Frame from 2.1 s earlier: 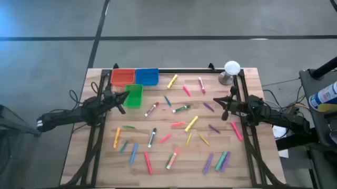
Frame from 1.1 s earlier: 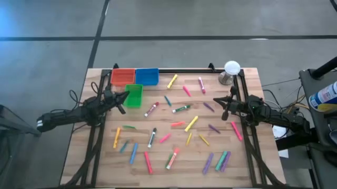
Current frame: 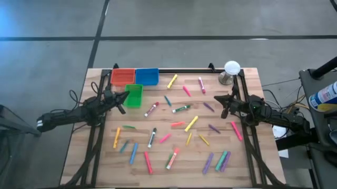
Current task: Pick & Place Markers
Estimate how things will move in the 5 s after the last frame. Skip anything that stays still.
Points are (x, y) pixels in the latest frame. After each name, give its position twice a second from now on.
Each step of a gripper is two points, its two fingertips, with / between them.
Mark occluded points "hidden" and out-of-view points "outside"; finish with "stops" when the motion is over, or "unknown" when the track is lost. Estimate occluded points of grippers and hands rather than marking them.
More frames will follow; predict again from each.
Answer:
white marker with magenta cap: (152, 109) (152, 109) (152, 109) (152, 109) (152, 109) (152, 109) (152, 109) (151, 109) (151, 108) (151, 101) (150, 84)
robot's left gripper: (130, 93)/(130, 93) (130, 93)/(130, 93) (131, 94)/(131, 94) (130, 92)/(130, 92) (128, 86)/(128, 86) (139, 92)/(140, 93) (153, 100)/(155, 103) (155, 101)/(157, 105) (154, 106)/(156, 108) (155, 104)/(156, 106) (155, 78)/(156, 79)
robot's right gripper: (214, 98)/(214, 98) (213, 99)/(213, 99) (214, 99)/(214, 99) (214, 97)/(214, 97) (210, 99)/(210, 99) (206, 98)/(206, 98) (205, 99)/(205, 99) (207, 96)/(207, 96) (208, 94)/(208, 94) (211, 87)/(211, 87) (208, 86)/(208, 86)

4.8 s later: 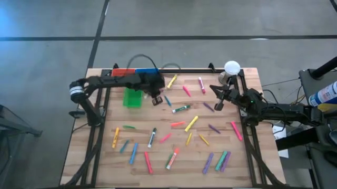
white marker with magenta cap: (152, 91) (146, 74) (146, 73) (146, 73) (147, 74) (147, 75) stops
robot's left gripper: (158, 90)/(159, 91) (150, 71)/(150, 73) (150, 72)/(150, 73) (152, 73)/(152, 75) (152, 75)/(152, 76) (150, 72)/(151, 75) (153, 74)/(153, 74) (153, 82)/(153, 82) (152, 83)/(152, 83) (152, 83)/(152, 83) (150, 81)/(150, 81)
robot's right gripper: (209, 86)/(209, 86) (207, 87)/(207, 87) (208, 86)/(208, 86) (207, 86)/(207, 86) (206, 86)/(206, 86) (206, 86)/(206, 86) (207, 86)/(207, 86) (204, 86)/(204, 86) (211, 100)/(213, 98) (211, 111)/(213, 109) (207, 110)/(207, 109)

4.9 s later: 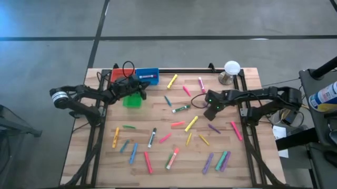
purple crayon: (209, 107) (191, 100) (173, 94) (169, 91) (168, 90) (166, 87) hidden hidden hidden hidden (136, 97)
robot's left gripper: (150, 82)/(150, 82) (156, 84)/(156, 84) (164, 86)/(164, 87) (166, 86)/(167, 89) (168, 84)/(169, 86) (167, 81)/(167, 82) (143, 82)/(144, 83) (136, 89)/(137, 90) (134, 89)/(136, 90) (142, 102)/(142, 102) (144, 116)/(144, 116)
robot's right gripper: (209, 111)/(210, 110) (187, 101)/(187, 101) (172, 96)/(172, 96) (169, 94)/(169, 93) (169, 94)/(169, 93) (169, 96)/(169, 93) (170, 98)/(170, 95) (170, 98)/(170, 96) (171, 98)/(171, 97) (173, 102)/(172, 101) (177, 100)/(177, 100)

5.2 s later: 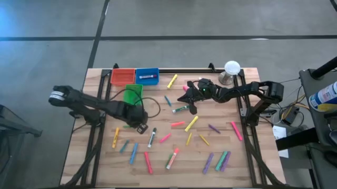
robot's left gripper: (138, 123)/(139, 124) (122, 128)/(123, 129) (117, 131)/(119, 131) (115, 132)/(117, 132) (110, 138)/(112, 138) (110, 141)/(112, 142) (113, 143)/(114, 143) (114, 142)/(115, 143) (113, 143)/(115, 144) (113, 141)/(118, 144) (116, 142)/(118, 143)

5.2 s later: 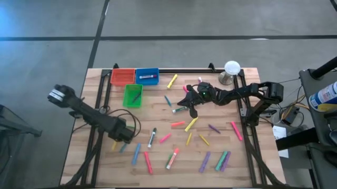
orange highlighter: (117, 141) (125, 111) (123, 79) (121, 73) (122, 74) (123, 75) stops
robot's left gripper: (118, 138)/(119, 138) (127, 107)/(128, 107) (126, 75)/(127, 76) (124, 72)/(124, 74) (125, 74)/(125, 75) (125, 75)/(125, 78) (125, 72)/(125, 75) (147, 68)/(147, 68) (145, 80)/(145, 80) stops
robot's right gripper: (177, 104)/(177, 104) (177, 106)/(177, 106) (177, 107)/(177, 107) (177, 108)/(177, 107) (177, 108)/(177, 108) (177, 108)/(177, 108) (177, 108)/(177, 108) (175, 105)/(175, 105) (175, 98)/(175, 98) (181, 94)/(181, 93) (186, 89)/(189, 86)

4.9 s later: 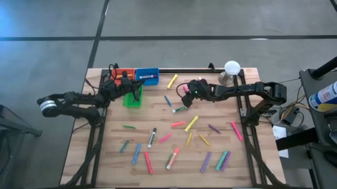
white marker with pink cap: (202, 85) (202, 85) (203, 85) (203, 85) (203, 85) (203, 85) (203, 86) (200, 85) (193, 81) (180, 81) (170, 83)
robot's left gripper: (145, 79)/(145, 79) (145, 79)/(145, 79) (145, 79)/(145, 79) (146, 79)/(146, 79) (146, 79)/(146, 79) (146, 79)/(146, 79) (146, 79)/(146, 79) (146, 80)/(146, 80) (147, 80)/(147, 80) (151, 83)/(152, 85) (151, 86)/(152, 88)
robot's right gripper: (185, 91)/(188, 89) (191, 83)/(195, 81) (199, 85)/(204, 83) (201, 88)/(206, 86) (201, 85)/(206, 84) (200, 89)/(205, 88) (203, 92)/(206, 91) (202, 92)/(204, 91) (195, 87)/(197, 86) (185, 85)/(185, 83) (173, 89)/(173, 87)

